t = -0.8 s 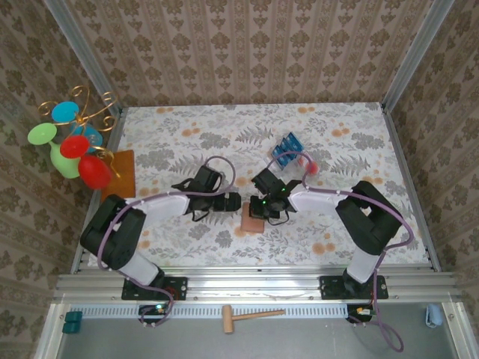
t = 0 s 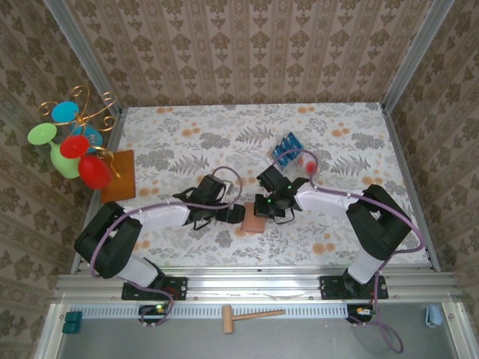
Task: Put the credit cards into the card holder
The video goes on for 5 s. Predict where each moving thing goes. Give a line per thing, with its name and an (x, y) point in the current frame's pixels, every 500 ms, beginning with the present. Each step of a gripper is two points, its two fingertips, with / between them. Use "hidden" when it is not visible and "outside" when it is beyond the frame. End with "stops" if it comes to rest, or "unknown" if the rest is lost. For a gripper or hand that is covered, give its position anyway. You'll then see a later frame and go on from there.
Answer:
robot's left gripper: (218, 208)/(241, 213) (225, 213)/(246, 224) stops
robot's right gripper: (257, 214)/(257, 214) (256, 211)/(256, 211) (255, 214)/(255, 214) (254, 216)/(254, 216) (253, 213)/(253, 213) (253, 212)/(253, 212) (254, 212)/(254, 212) (254, 213)/(254, 213) (255, 215)/(255, 215) (256, 217)/(256, 217) (247, 213)/(259, 214)

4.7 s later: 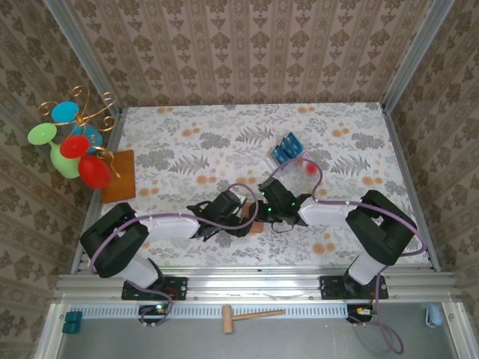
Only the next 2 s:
robot's left gripper: (227, 213)/(246, 224) (221, 206)/(244, 216) (159, 158)/(187, 154) (138, 180)/(165, 177) (142, 172)/(168, 170)
robot's right gripper: (252, 216)/(257, 216) (244, 204)/(267, 207) (299, 141)/(324, 151) (341, 174)/(368, 182) (325, 168)/(351, 171)

